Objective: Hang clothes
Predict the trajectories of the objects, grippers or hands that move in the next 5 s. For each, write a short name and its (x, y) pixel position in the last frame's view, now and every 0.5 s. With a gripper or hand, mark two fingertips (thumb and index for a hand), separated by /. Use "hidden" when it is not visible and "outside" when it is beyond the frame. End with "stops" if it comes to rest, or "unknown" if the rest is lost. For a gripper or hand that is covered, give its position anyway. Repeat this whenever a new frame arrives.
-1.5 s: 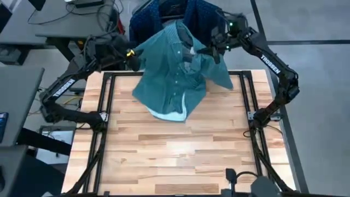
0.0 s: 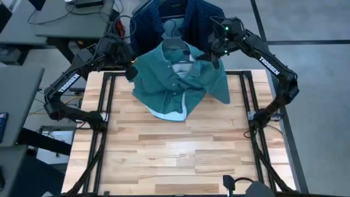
teal button-up shirt: (179, 79) (174, 68) (168, 57) (163, 47) (161, 47) (160, 47) (164, 47) stops
gray hanger: (173, 50) (170, 34) (166, 19) (163, 3) (163, 4) (163, 7) (167, 9) stops
left gripper: (137, 57)/(136, 59) (134, 53)/(133, 55) (131, 49)/(130, 51) (128, 45)/(127, 48) (128, 45)/(127, 48) (129, 48)/(128, 50) (135, 63)/(133, 65) (149, 85)/(147, 88) (147, 84)/(144, 91) (139, 68)/(139, 77) (128, 45)/(132, 56)
right gripper: (196, 57)/(196, 59) (194, 43)/(194, 45) (192, 29)/(192, 31) (190, 15)/(190, 18) (187, 18)/(188, 20) (196, 22)/(197, 25) (221, 33)/(222, 40) (209, 63)/(205, 76) (200, 103)/(199, 113) (192, 106)/(191, 114) (186, 88)/(183, 94)

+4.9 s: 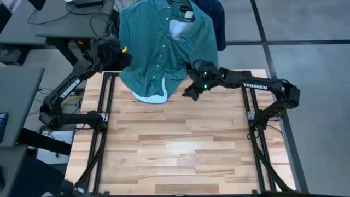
teal button-up shirt: (164, 47) (164, 47) (164, 47) (164, 47) (165, 47) (166, 48) (167, 48) (168, 47) (167, 47) (170, 45) (176, 46)
gray hanger: (167, 9) (167, 9) (167, 9) (167, 9) (169, 8) (171, 9) (172, 9) (172, 9) (170, 10) (171, 6) (175, 10)
left gripper: (129, 47)/(132, 57) (127, 41)/(132, 52) (126, 35)/(132, 47) (125, 35)/(129, 44) (123, 39)/(125, 43) (123, 35)/(124, 38) (124, 34)/(125, 37) (125, 35)/(126, 38) stops
right gripper: (186, 89)/(182, 95) (187, 82)/(185, 88) (187, 76)/(188, 81) (188, 72)/(190, 78) (190, 71)/(192, 78) (194, 68)/(193, 75) (201, 50)/(197, 57) (209, 23)/(203, 30) (202, 20)/(200, 24) (202, 14)/(201, 16) (210, 15)/(209, 18)
hand on the right: outside outside outside outside outside outside outside (253, 169)/(244, 172) (244, 171)/(235, 174) (251, 170)/(243, 174) outside

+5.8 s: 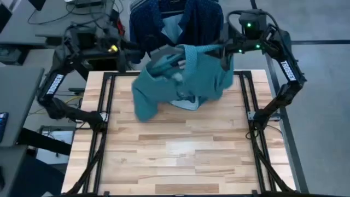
teal button-up shirt: (182, 78) (182, 80) (181, 79) (178, 80) (176, 79) (178, 72) (190, 67) (213, 78) (221, 85) (229, 93) (228, 95)
gray hanger: (176, 57) (176, 57) (175, 56) (171, 54) (168, 52) (166, 45) (155, 32) (134, 19) (141, 65) (148, 111) (150, 111)
left gripper: (140, 45)/(140, 54) (150, 50)/(151, 58) (155, 50)/(156, 57) (156, 51)/(156, 54) (155, 50)/(155, 53) (147, 48)/(147, 50) (132, 40)/(133, 42) (121, 26)/(122, 29) (138, 64)/(138, 66) (154, 102)/(153, 104) (150, 79)/(139, 85)
right gripper: (205, 51)/(205, 54) (206, 50)/(206, 53) (210, 48)/(209, 52) (218, 42)/(215, 50) (217, 43)/(214, 52) (221, 40)/(220, 44) (240, 27)/(241, 29) (241, 37)/(242, 40) (235, 53)/(237, 56) (229, 69)/(231, 71) (225, 72)/(229, 77)

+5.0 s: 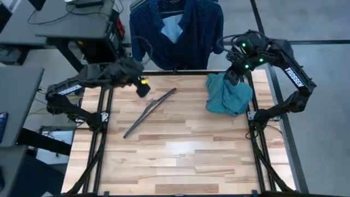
teal button-up shirt: (228, 95) (218, 101) stops
gray hanger: (150, 111) (159, 121) stops
navy dotted shirt: (177, 32) (177, 32) (177, 32) (177, 32) (178, 33) (181, 40) (186, 51) (184, 58) (179, 64) (175, 70) (169, 67)
gray hanger: (174, 4) (174, 4) (174, 4) (174, 4) (173, 3) (175, 12) (179, 27) (176, 38) (173, 47) (169, 56) (164, 55)
left gripper: (150, 79)/(139, 85) (147, 66)/(137, 74) (142, 63)/(132, 71) (141, 63)/(131, 69) (141, 62)/(131, 68) (140, 52)/(134, 60) (140, 35)/(139, 47) (146, 38)/(146, 49) (154, 47)/(154, 54) (161, 55)/(161, 59) (156, 54)/(156, 57)
right gripper: (225, 72)/(229, 77) (223, 43)/(217, 61) (222, 9)/(218, 25) (217, 8)/(215, 18) (211, 13)/(210, 18) (214, 24)/(214, 26) (224, 37)/(224, 40) (224, 43)/(224, 46) (222, 48)/(222, 51) (220, 52)/(220, 55) (223, 47)/(223, 50)
hand on the right: outside outside (260, 166)/(252, 168) (258, 168)/(249, 170) (254, 171)/(246, 173) outside outside outside outside outside outside

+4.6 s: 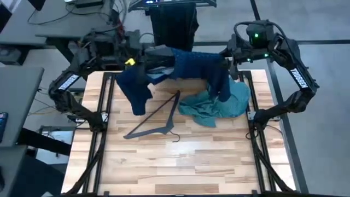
navy dotted shirt: (174, 71) (168, 67) (180, 62) (234, 88) (232, 98) (226, 99) (223, 103) (222, 106) stops
gray hanger: (168, 58) (163, 54) (118, 26) (148, 29) (141, 71) (141, 99) (157, 125) (160, 135) stops
left gripper: (163, 57)/(163, 60) (154, 54)/(154, 56) (107, 39)/(108, 43) (121, 36)/(122, 39) (150, 65)/(149, 68) (156, 93)/(153, 96) (155, 103)/(146, 107) (155, 89)/(143, 92) (147, 65)/(139, 61) (141, 52)/(135, 44) (141, 51)/(135, 42)
right gripper: (219, 53)/(220, 56) (223, 45)/(224, 49) (259, 32)/(260, 35) (281, 32)/(282, 35) (256, 42)/(256, 45) (231, 49)/(232, 53) (227, 61)/(228, 71) (212, 55)/(211, 64) (208, 29)/(203, 35) (214, 7)/(210, 15) (210, 2)/(211, 10)
hand on the right: outside outside outside outside outside outside outside outside (243, 183)/(235, 185) (250, 166)/(241, 167) (250, 154)/(241, 156)

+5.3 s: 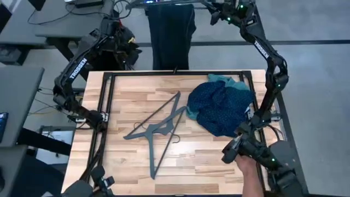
dark folded trousers: (171, 37) (170, 38) (171, 39) (177, 39) (181, 49) (180, 60) (179, 68) (176, 65) (175, 62) (173, 64) (168, 67)
gray hanger: (170, 2) (168, 4) (168, 5) (175, 4) (178, 23) (178, 36) (177, 38) (176, 32) (176, 28) stops
left gripper: (141, 51)/(135, 42) (141, 51)/(135, 42) (142, 50)/(135, 41) (143, 45)/(136, 36) (140, 37)/(139, 40) (146, 40)/(147, 49) (154, 46)/(155, 51) (154, 42)/(155, 45) (153, 39)/(154, 42) (155, 40)/(156, 42) (156, 39)/(157, 42)
right gripper: (203, 2)/(207, 8) (200, 9)/(202, 13) (199, 14)/(199, 16) (209, 12)/(208, 15) (214, 25)/(213, 28) (213, 33)/(212, 39) (213, 33)/(210, 42) (219, 39)/(214, 49) (208, 44)/(205, 56) (193, 51)/(192, 59) (187, 57)/(187, 60)
hand on the right: (246, 154)/(236, 156) (243, 159)/(233, 161) (240, 163)/(231, 165) outside outside outside outside outside outside outside outside

